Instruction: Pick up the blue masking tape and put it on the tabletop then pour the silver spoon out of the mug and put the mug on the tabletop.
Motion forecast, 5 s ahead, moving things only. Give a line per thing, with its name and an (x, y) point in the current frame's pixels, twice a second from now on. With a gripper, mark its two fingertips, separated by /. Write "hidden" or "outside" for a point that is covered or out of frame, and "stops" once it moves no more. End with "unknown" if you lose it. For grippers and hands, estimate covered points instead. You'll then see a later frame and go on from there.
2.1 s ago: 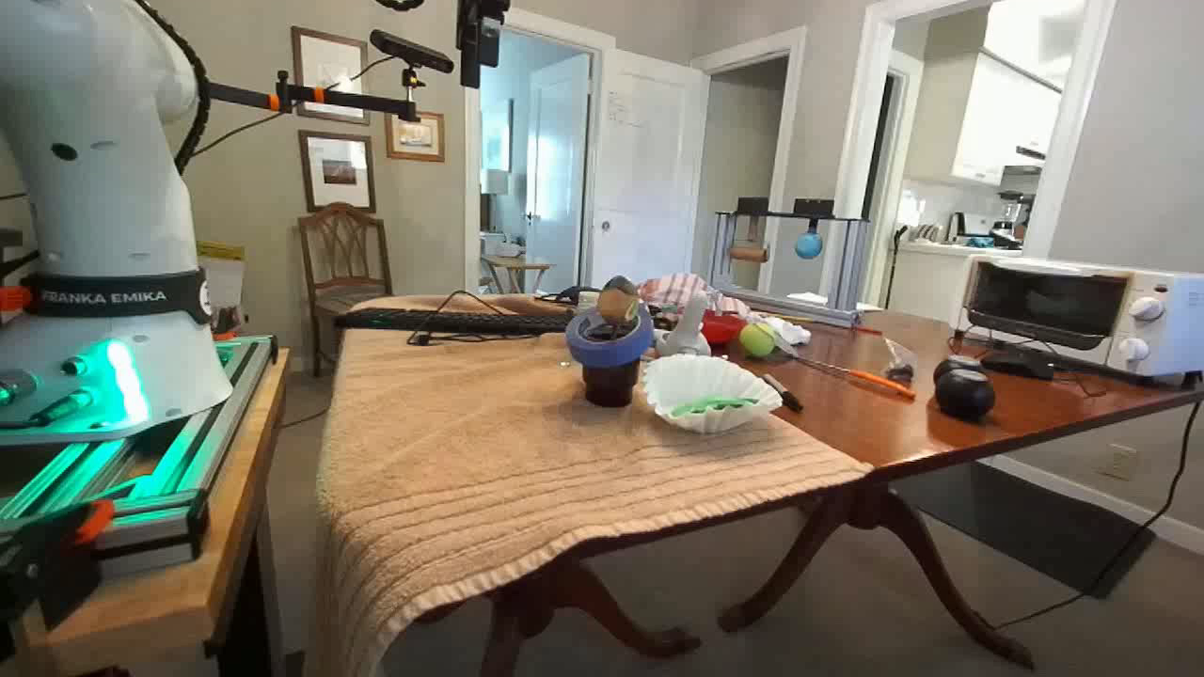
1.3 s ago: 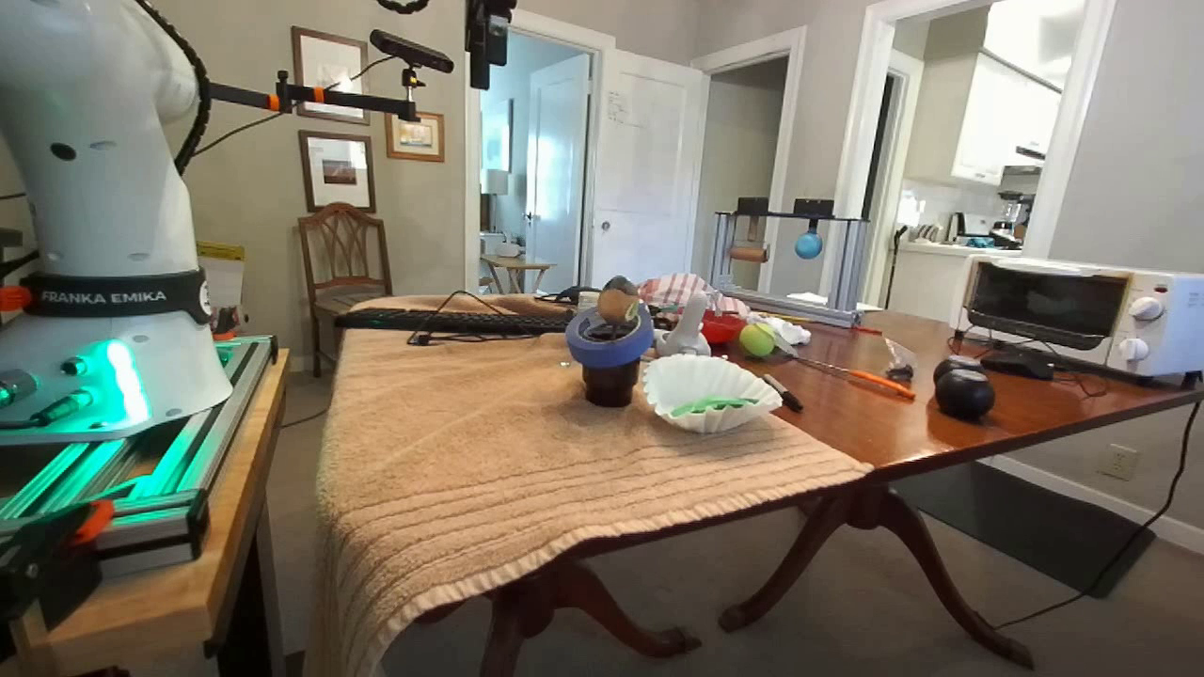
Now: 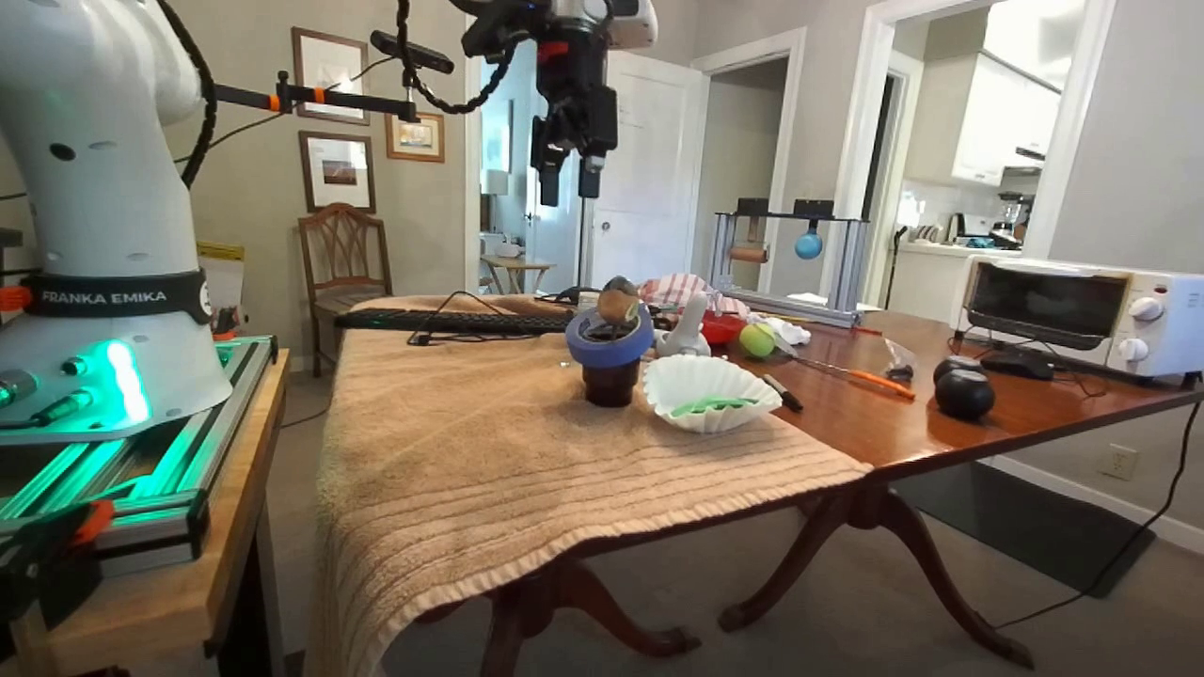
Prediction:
blue masking tape: (609, 337) (609, 337) (609, 337) (609, 337) (609, 337) (609, 337) (609, 337) (609, 338) (608, 334) (593, 299) (593, 244)
gripper: (588, 197)/(550, 206) (629, 268)/(578, 266) (618, 294)/(567, 283) (608, 305)/(562, 289) (599, 315)/(563, 298) (607, 321)/(568, 304) (604, 328)/(564, 314) (592, 338)/(568, 330) (590, 333)/(580, 330) (572, 303)/(563, 302) (561, 247)/(552, 249)

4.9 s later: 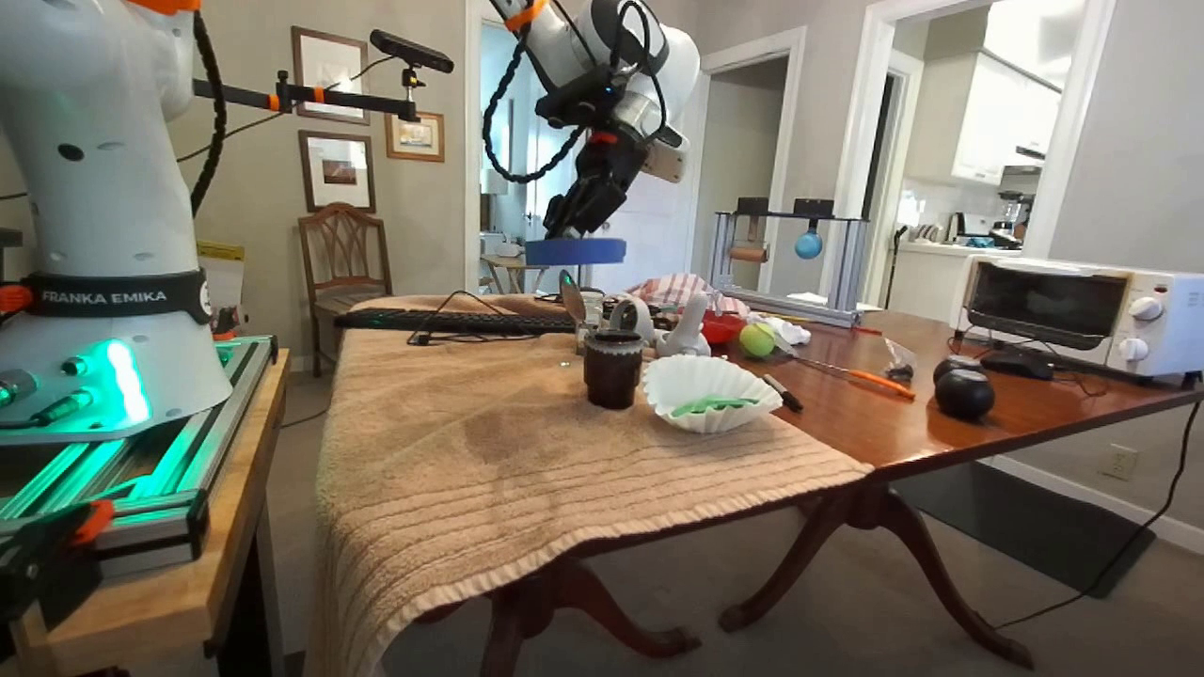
blue masking tape: (574, 252) (644, 224) (717, 222) (733, 238) (747, 264) (753, 302) (738, 335) (725, 360) hidden hidden hidden
gripper: (555, 258)/(546, 259) (623, 235)/(611, 239) (688, 230)/(672, 234) (712, 252)/(696, 255) (729, 266)/(715, 269) (735, 312)/(723, 314) (718, 345)/(705, 345) (702, 355)/(689, 352) (716, 350)/(671, 335) (715, 313)/(659, 302) (677, 312)/(630, 309)

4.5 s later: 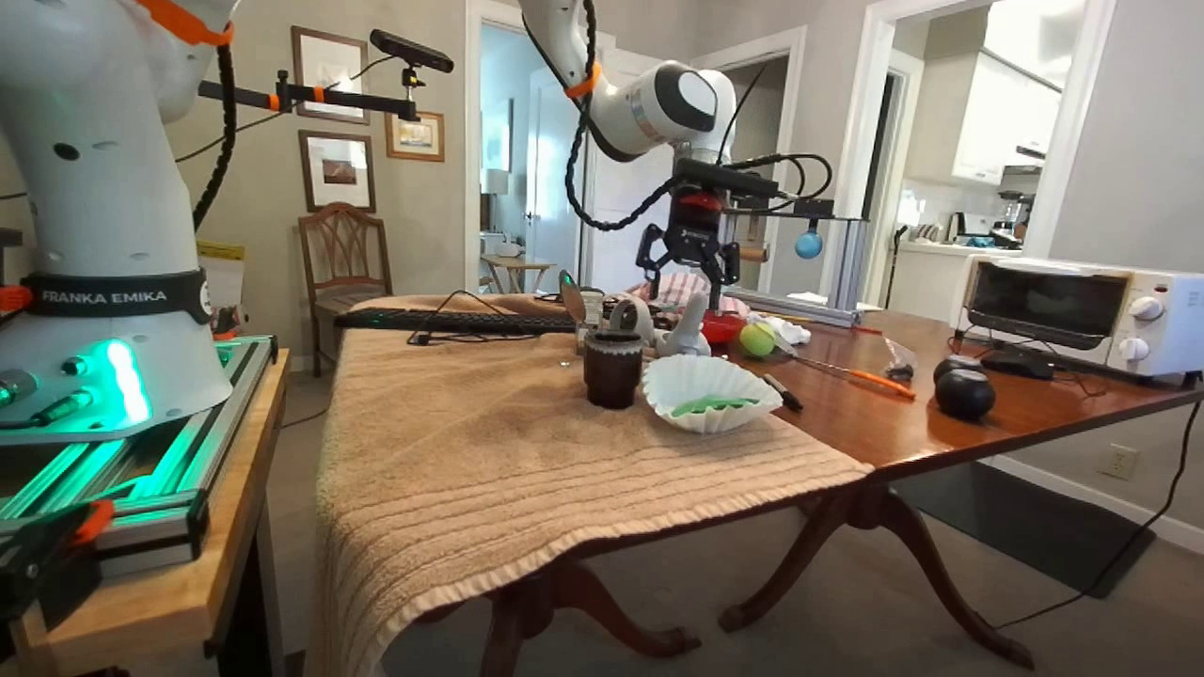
dark brown mug: (611, 369) (611, 369) (611, 369) (611, 369) (611, 369) (611, 369) (611, 369) (610, 368) (608, 357) (605, 337) (585, 329)
silver spoon: (591, 333) (591, 333) (591, 333) (591, 333) (591, 333) (591, 333) (591, 333) (589, 334) (589, 326) (592, 308) (576, 309)
gripper: (713, 310)/(658, 300) (674, 314)/(628, 312) (643, 328)/(600, 329) (625, 312)/(576, 312) (621, 318)/(567, 318) (621, 327)/(567, 325) (622, 339)/(568, 337) (606, 358)/(584, 357) (602, 357)/(592, 357) (597, 333)/(588, 334) (569, 318)/(561, 320)

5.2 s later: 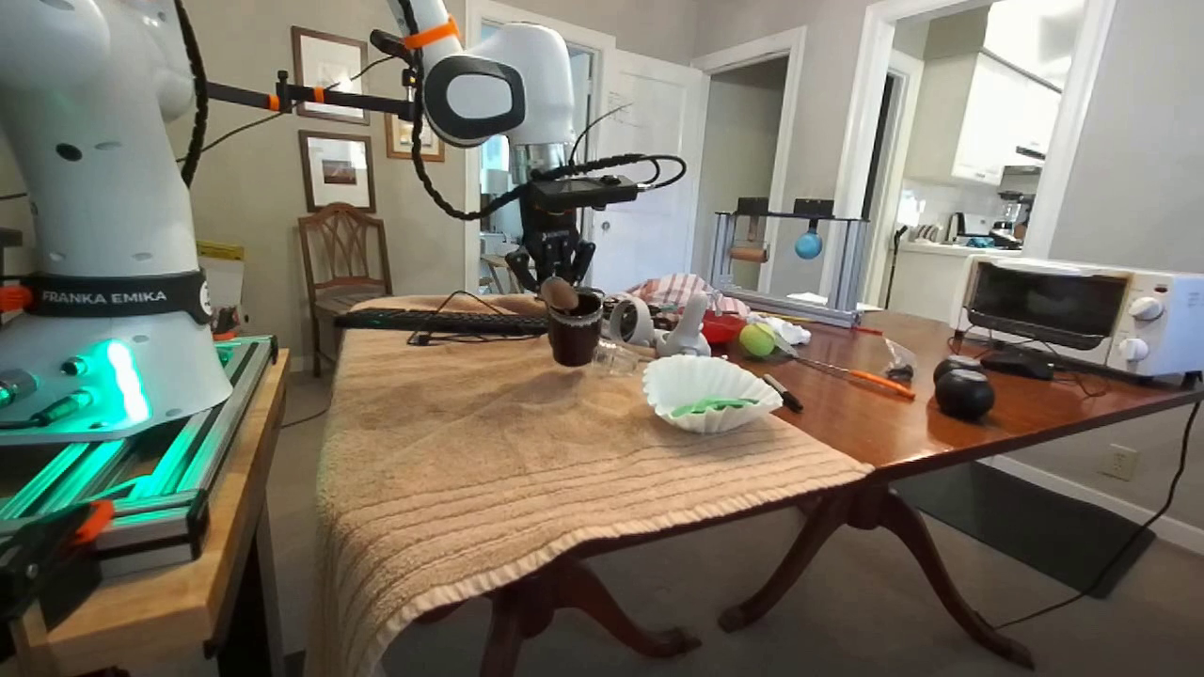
dark brown mug: (574, 327) (576, 309) (564, 287) (542, 267) (523, 266) (516, 287) (533, 311) (555, 314) (576, 316) (584, 315) (602, 319)
silver spoon: (566, 312) (574, 303) (567, 291) (546, 280) (529, 286) (539, 324) (581, 377) (598, 399) stops
gripper: (562, 312)/(553, 314) (561, 287)/(554, 290) (546, 282)/(539, 286) (520, 241)/(513, 245) (502, 239)/(496, 243) (491, 262)/(484, 266) (513, 288)/(507, 294) (531, 295)/(527, 300) (554, 298)/(549, 303) (561, 295)/(554, 299) (586, 303)/(578, 306)

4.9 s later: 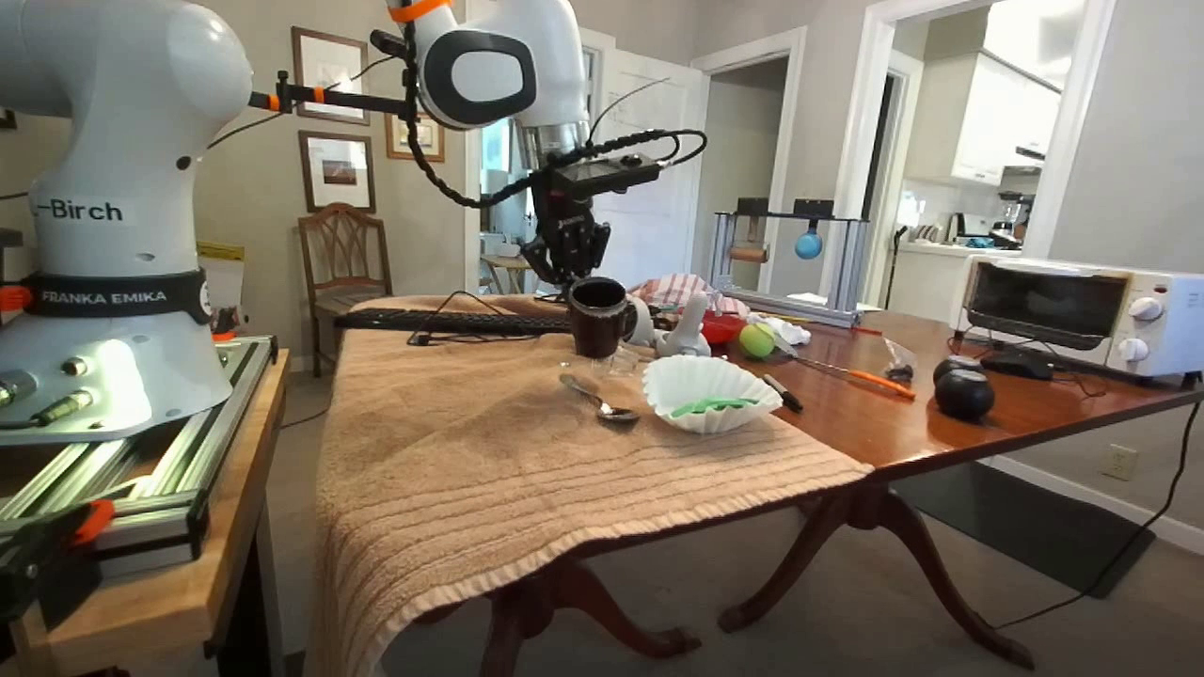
dark brown mug: (598, 318) (628, 331) (636, 326) (619, 301) (617, 307) (626, 343) (622, 340) (625, 344) (631, 351) (637, 359) (638, 359)
gripper: (579, 302)/(571, 305) (629, 306)/(620, 308) (633, 335)/(623, 335) (604, 301)/(593, 299) (611, 309)/(602, 309) (616, 337)/(606, 337) (608, 335)/(599, 335) (614, 339)/(607, 339) (618, 342)/(611, 342) (619, 348)/(612, 349) (627, 346)/(603, 348)

